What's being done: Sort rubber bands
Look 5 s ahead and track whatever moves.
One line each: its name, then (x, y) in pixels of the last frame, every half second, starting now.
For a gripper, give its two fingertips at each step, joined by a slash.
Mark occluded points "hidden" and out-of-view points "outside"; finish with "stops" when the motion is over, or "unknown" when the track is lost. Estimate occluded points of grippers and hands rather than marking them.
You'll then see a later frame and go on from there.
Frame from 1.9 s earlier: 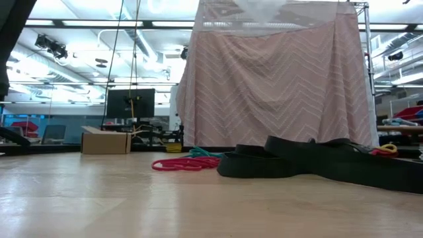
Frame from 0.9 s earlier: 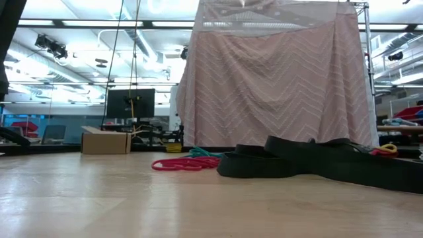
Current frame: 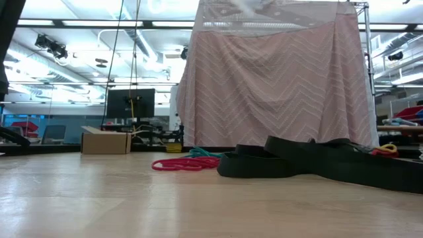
clear plastic zip bag: (248, 4) (252, 5) (262, 1) hidden (255, 3) hidden hidden (238, 5) (247, 5) (231, 2) hidden

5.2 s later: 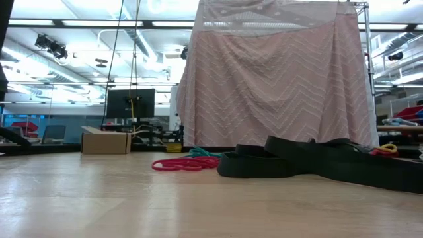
clear plastic zip bag: hidden hidden hidden (221, 4) (218, 4) (220, 14) (226, 35) (227, 48) (235, 63) (232, 65) (227, 58)
robot's left gripper: outside outside outside outside outside outside outside (192, 9)/(192, 9) (209, 43)/(209, 38) (214, 32)/(215, 20) (208, 33)/(207, 24)
robot's right gripper: outside outside outside outside outside outside (261, 19)/(261, 19) (267, 39)/(267, 39) (273, 43)/(273, 43) (275, 46)/(275, 46) (268, 40)/(268, 40)

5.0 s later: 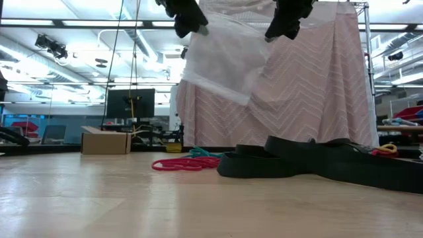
clear plastic zip bag: (227, 58) (234, 52) (252, 44) (249, 57) (247, 73) (253, 100) (266, 109) (272, 108) (269, 108) (265, 105) (259, 101)
robot's left gripper: (208, 33)/(207, 24) (217, 28)/(217, 28) (244, 27)/(244, 27) (251, 32)/(251, 32) (236, 41)/(236, 38) (226, 58)/(227, 42) (217, 64)/(216, 48) (197, 115)/(196, 108) (194, 141)/(196, 132) (194, 157)/(198, 148) (216, 110)/(216, 110)
robot's right gripper: (268, 40)/(268, 40) (258, 34)/(258, 34) (260, 39)/(260, 39) (251, 38)/(251, 38) (273, 60)/(273, 60) (283, 78)/(283, 78) (297, 83)/(297, 83) (309, 87)/(309, 87) (304, 86)/(304, 86) stops

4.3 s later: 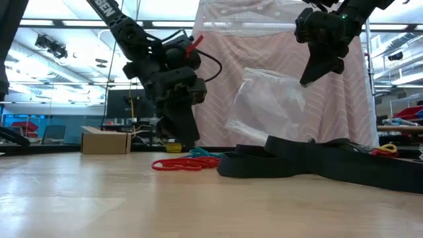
clear plastic zip bag: (268, 106) (262, 102) (255, 98) (250, 95) (247, 96) (246, 97) (246, 97) (246, 96) (245, 95) stops
thin grey-green rubber band: (197, 152) hidden hidden hidden (251, 32) (255, 32) (255, 33) (253, 35) (255, 34) (257, 32) (258, 35)
robot's left gripper: (194, 149)/(197, 140) (202, 146)/(204, 142) (235, 17)/(235, 17) outside outside outside (253, 6)/(253, 6) (252, 14)/(252, 14) (262, 14)/(262, 14) (258, 7)/(258, 7) outside
robot's right gripper: (302, 85)/(302, 85) (302, 85)/(302, 85) (301, 84)/(301, 84) (285, 73)/(285, 73) (286, 76)/(286, 76) (287, 76)/(287, 76) (287, 76)/(287, 76) (286, 75)/(286, 75) stops

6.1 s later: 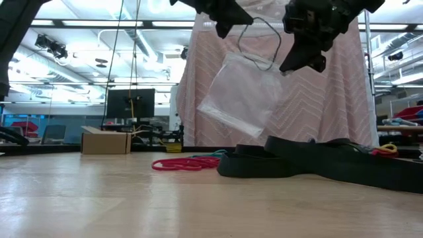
clear plastic zip bag: (243, 93) (244, 95) (245, 96) (248, 99) (258, 108) (262, 116) (260, 125) (244, 118) (233, 106) (238, 99) (240, 89)
thin grey-green rubber band: (260, 44) (254, 45) (249, 46) (249, 58) (251, 80) (249, 99) (244, 113) (222, 105) (217, 89) (218, 85) (219, 72)
robot's left gripper: (252, 21)/(252, 21) (250, 27)/(250, 27) (246, 22)/(246, 22) (249, 34)/(249, 34) (248, 45)/(248, 43) (249, 44)/(249, 37) (223, 37)/(223, 37) (215, 45)/(215, 43) (201, 60)/(201, 59) (194, 95)/(195, 88) (205, 84)/(207, 77)
robot's right gripper: (281, 73)/(281, 73) (285, 77)/(285, 77) (283, 76)/(283, 76) (283, 70)/(283, 70) (283, 76)/(283, 77) (274, 73)/(274, 73) (281, 98)/(281, 98) (254, 77)/(254, 77) (257, 74)/(257, 74) (264, 68)/(264, 68) (270, 49)/(270, 49)

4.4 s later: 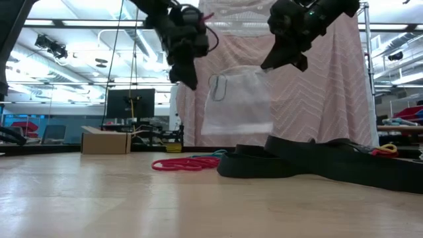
clear plastic zip bag: (238, 101) (239, 91) (241, 80) (240, 76) (237, 75) (236, 75) (235, 77) (234, 79) stops
thin grey-green rubber band: (218, 87) (219, 75) (220, 63) (221, 60) (220, 58) (221, 57) (223, 55) (226, 51) (229, 48) (229, 42) (230, 48)
robot's left gripper: (195, 90)/(196, 84) (206, 85)/(208, 79) (212, 67)/(212, 57) (206, 54)/(206, 48) (212, 55)/(212, 51) (215, 52)/(215, 52) (217, 24)/(217, 23) (227, 19)/(227, 18) (231, 33)/(231, 33) (233, 22)/(233, 22) (235, 29)/(235, 29)
robot's right gripper: (264, 70)/(264, 70) (268, 53)/(268, 53) (273, 48)/(273, 48) (273, 47)/(273, 47) (269, 45)/(269, 45) (268, 44)/(268, 44) (269, 51)/(269, 51) (264, 54)/(264, 54) stops

